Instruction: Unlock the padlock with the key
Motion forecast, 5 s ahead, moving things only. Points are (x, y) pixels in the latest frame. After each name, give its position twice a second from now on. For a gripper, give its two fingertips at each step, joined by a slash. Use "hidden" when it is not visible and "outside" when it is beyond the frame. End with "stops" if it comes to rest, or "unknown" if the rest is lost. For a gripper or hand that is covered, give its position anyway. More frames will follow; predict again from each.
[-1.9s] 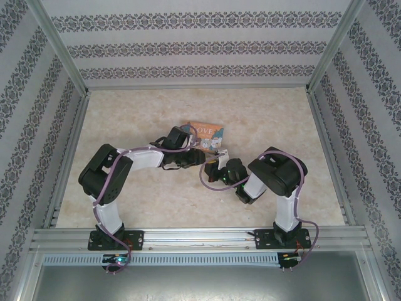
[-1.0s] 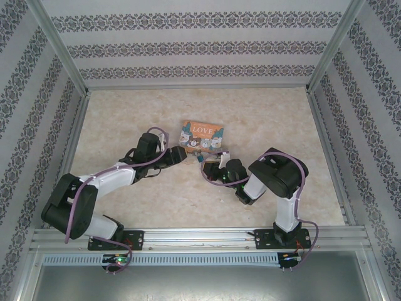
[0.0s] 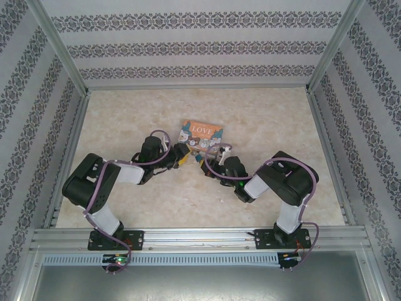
orange LOVE tin box: (200, 137) (200, 137) (200, 136) (200, 137) (200, 137) (199, 140) (197, 144) (195, 145) (193, 145) stops
small blue padlock: (199, 157) (197, 156) (197, 156) (196, 156) (196, 156) (191, 156) (187, 157) (186, 157) (184, 157) hidden hidden
small silver key: (201, 163) (200, 162) (199, 161) (198, 161) (197, 161) (193, 161) (189, 162) hidden hidden hidden hidden
robot's left gripper: (187, 156)/(191, 150) (191, 160)/(194, 154) (193, 159)/(195, 154) (196, 157)/(197, 153) (196, 155)/(197, 154) (192, 155)/(192, 154) (190, 155)/(190, 154) stops
robot's right gripper: (201, 162)/(201, 162) (200, 161)/(200, 161) (199, 161)/(199, 161) (197, 161)/(197, 161) (198, 157)/(201, 159) (205, 153)/(215, 149) (204, 163)/(219, 143) (198, 169)/(204, 150) (193, 168)/(195, 155) (191, 165)/(192, 156) (190, 162)/(191, 157)

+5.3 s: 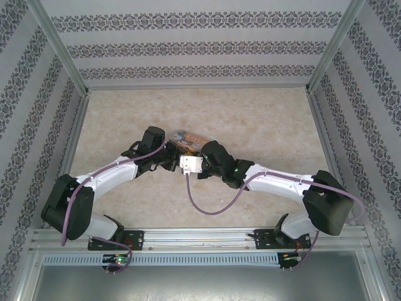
orange LOVE tin box: (191, 145) (191, 145) (191, 145) (192, 145) (192, 145) (193, 146) (194, 147) (196, 148) (200, 148) (205, 147) (206, 145)
small blue padlock: hidden hidden hidden hidden hidden hidden (190, 165) (194, 165) (203, 164) (212, 163) (212, 163)
small silver key: hidden hidden hidden hidden hidden hidden (192, 171) (197, 171) (207, 169) (215, 168) (216, 168)
robot's left gripper: (188, 157)/(189, 155) (188, 156)/(188, 155) (188, 156)/(188, 155) (187, 156)/(188, 154) (186, 159)/(187, 158) (187, 164)/(187, 163) (186, 167)/(188, 162) (174, 166)/(179, 157) (159, 152)/(168, 143) (143, 146)/(155, 137) (141, 146)/(155, 137)
robot's right gripper: (190, 162)/(190, 157) (190, 159)/(190, 159) (190, 159)/(190, 159) (189, 158)/(189, 158) (188, 161)/(188, 161) (190, 166)/(190, 166) (192, 168)/(192, 168) (197, 169)/(197, 169) (207, 167)/(207, 167) (215, 167)/(215, 167) (216, 167)/(216, 167)

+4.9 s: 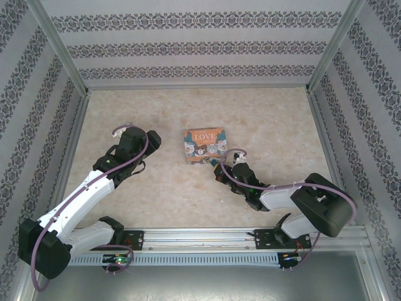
small blue padlock: (213, 162) (208, 166) (206, 167) (206, 167) (207, 166) stops
small silver key: (217, 167) (206, 172) (203, 173) (203, 173) (204, 171) (204, 168) stops
robot's left gripper: (141, 146)/(155, 137) (144, 147)/(161, 139) (156, 140)/(176, 135) (174, 143)/(190, 138) (181, 148)/(192, 144) (178, 152)/(190, 147) (175, 144)/(187, 139) (172, 132)/(184, 127) (187, 128)/(195, 123) (199, 127)/(206, 123) (199, 133)/(206, 129)
robot's right gripper: (216, 167)/(216, 167) (215, 166)/(221, 169) (216, 159)/(230, 164) (210, 159)/(223, 165) (209, 150)/(222, 156) (209, 141)/(221, 148) (220, 140)/(233, 146) (226, 146)/(241, 150) (231, 147)/(247, 152) (233, 149)/(249, 154) (235, 148)/(251, 154)

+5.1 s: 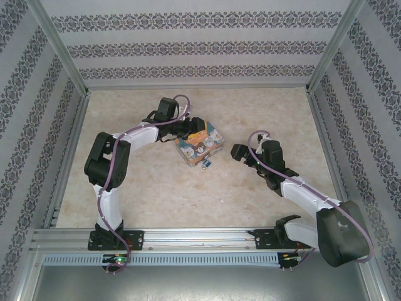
small blue padlock: (207, 163) (207, 163) (207, 163) (207, 163) (207, 163) (207, 165) (205, 164) (205, 162) (205, 160) (207, 156) (215, 150)
small silver key: (204, 167) (204, 167) (204, 167) (204, 167) (203, 168) (204, 170) (201, 169) (201, 168) (201, 165) (203, 161) (210, 155)
robot's right gripper: (235, 148)/(251, 154) (227, 148)/(239, 152) (210, 157)/(219, 159) (206, 156)/(213, 157) (204, 156)/(209, 156) (205, 158)/(208, 158) (207, 160)/(207, 160) (208, 159)/(208, 159) (210, 154)/(210, 154) (212, 152)/(212, 152) (221, 146)/(221, 146)

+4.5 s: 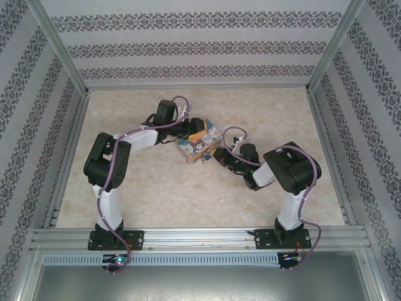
small blue padlock: (207, 156) (216, 150) (222, 157) (225, 172) (224, 186) (218, 190) (215, 193) stops
small silver key: (203, 161) (211, 154) (218, 162) (223, 178) (222, 193) (216, 197) (213, 200) stops
robot's left gripper: (199, 133)/(206, 129) (197, 134)/(204, 130) (172, 120)/(183, 117) (142, 128)/(160, 127) (131, 138)/(152, 141) (123, 138)/(146, 141) (120, 137)/(143, 141) (121, 138)/(144, 142) (120, 137)/(143, 141) (116, 138)/(140, 141) (112, 138)/(137, 141)
robot's right gripper: (213, 151)/(213, 151) (221, 146)/(221, 146) (228, 148)/(228, 148) (228, 168)/(228, 168) (227, 181)/(227, 181) (218, 185)/(218, 185) (212, 189)/(213, 189) (215, 179)/(221, 181) (236, 159)/(249, 161) (249, 155)/(270, 158) (257, 152)/(278, 157)

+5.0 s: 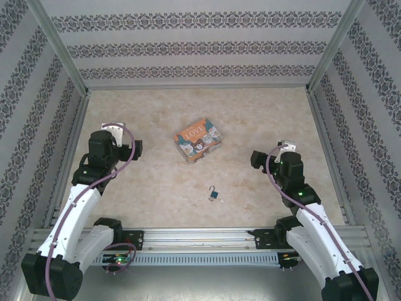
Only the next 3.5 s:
robot's left gripper: (113, 138)/(137, 141) (105, 138)/(130, 140) (103, 144)/(128, 143) (103, 146)/(128, 145) (103, 149)/(127, 147) (108, 147)/(131, 146) (116, 140)/(138, 141) (118, 140)/(139, 140)
robot's right gripper: (257, 152)/(278, 157) (265, 146)/(288, 149) (264, 144)/(286, 146) (261, 139)/(283, 139) stops

